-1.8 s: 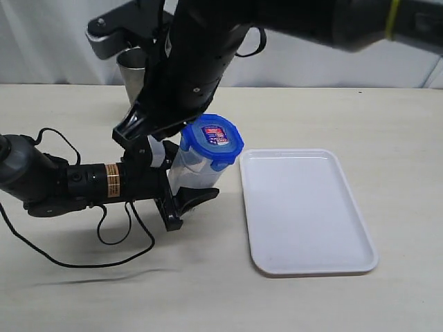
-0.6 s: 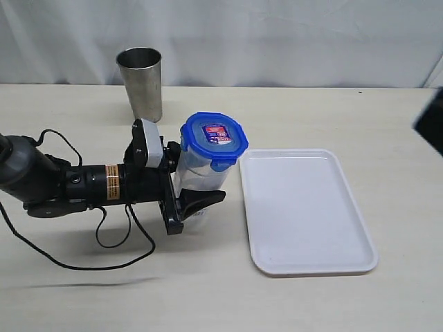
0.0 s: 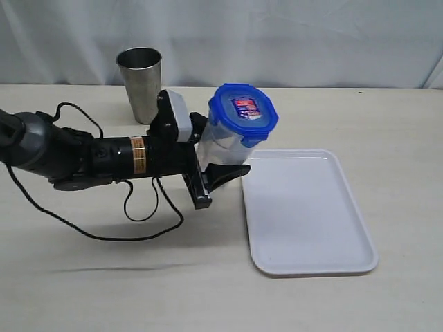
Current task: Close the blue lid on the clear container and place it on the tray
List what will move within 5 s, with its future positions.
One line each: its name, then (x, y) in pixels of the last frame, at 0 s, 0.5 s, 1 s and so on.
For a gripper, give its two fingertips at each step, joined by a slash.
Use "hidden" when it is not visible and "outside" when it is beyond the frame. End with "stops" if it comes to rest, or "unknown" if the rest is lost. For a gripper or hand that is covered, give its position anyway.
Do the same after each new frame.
clear container with blue lid: (230, 140) (267, 147) (260, 148) (261, 140) (266, 135) (311, 162) (337, 158) (337, 150) (336, 159) (335, 161) (331, 167)
robot's left gripper: (235, 133)/(249, 169) (256, 137)/(262, 176) (256, 129)/(251, 168) (257, 121)/(239, 156) (275, 112)/(246, 141) (296, 128)/(272, 162) (356, 128)/(378, 167) (343, 150)/(366, 179) (338, 154)/(361, 182) (338, 151)/(363, 183) (336, 147)/(366, 185)

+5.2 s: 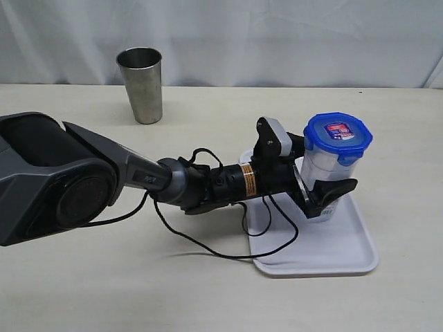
clear container with blue lid: (330, 167) (330, 167) (328, 167) (318, 163) stops
robot's left gripper: (330, 145)/(358, 182) (328, 148)/(352, 189) (315, 148)/(333, 189) (294, 134)/(308, 173) (276, 160)/(277, 164) (241, 118)/(241, 118) (127, 68)/(127, 68) (112, 54)/(112, 54) outside outside outside

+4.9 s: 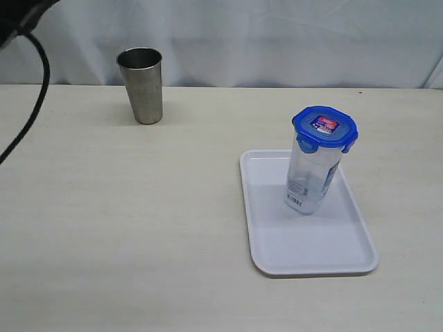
robot's left gripper: outside (10, 80)/(10, 80) outside outside outside outside outside stops

